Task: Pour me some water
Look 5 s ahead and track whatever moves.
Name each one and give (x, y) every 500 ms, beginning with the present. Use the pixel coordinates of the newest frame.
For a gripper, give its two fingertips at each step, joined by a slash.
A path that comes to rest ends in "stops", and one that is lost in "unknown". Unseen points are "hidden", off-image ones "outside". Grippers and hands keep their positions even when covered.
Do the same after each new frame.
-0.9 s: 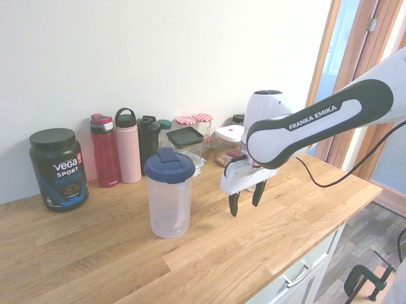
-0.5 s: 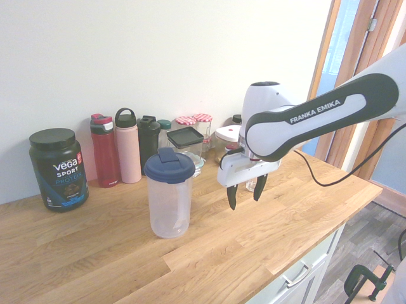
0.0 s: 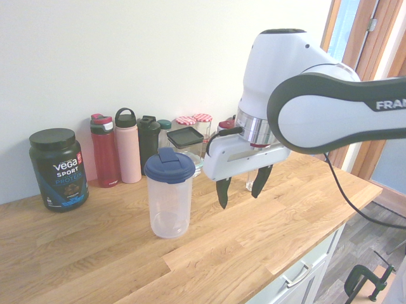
clear plastic pitcher with blue lid: (169, 193) (169, 193) (169, 193) (169, 193) (169, 193) (169, 191) (192, 171) (233, 160) (276, 161) (303, 160) (312, 153)
Franka robot gripper: (224, 208)/(254, 198) (180, 214)/(217, 206) (162, 209)/(196, 203) (163, 206)/(189, 201) (169, 206)/(184, 202) (172, 205)/(183, 201) (205, 179)/(214, 174) (252, 163)/(257, 159) (297, 162)/(300, 158) (324, 161)/(325, 156) (331, 150)/(330, 146)

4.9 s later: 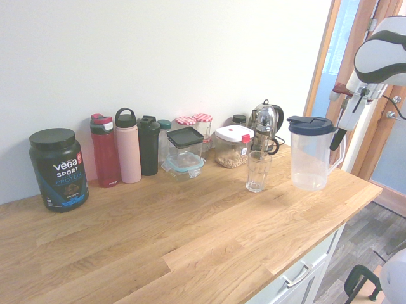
clear plastic pitcher with blue lid: (312, 152) (310, 154) (304, 154) (303, 152) (306, 154) (310, 162) (302, 164) (260, 171) (198, 183) (172, 189) (167, 189)
Franka robot gripper: (332, 151)/(331, 147) (328, 147)/(327, 144) (319, 144)/(318, 141) (318, 141)/(316, 138) (322, 142)/(321, 139) (331, 152)/(329, 149) (326, 159)/(325, 155) (278, 173)/(282, 168) (207, 193)/(218, 188) (179, 199)/(190, 195) (172, 201)/(184, 196)

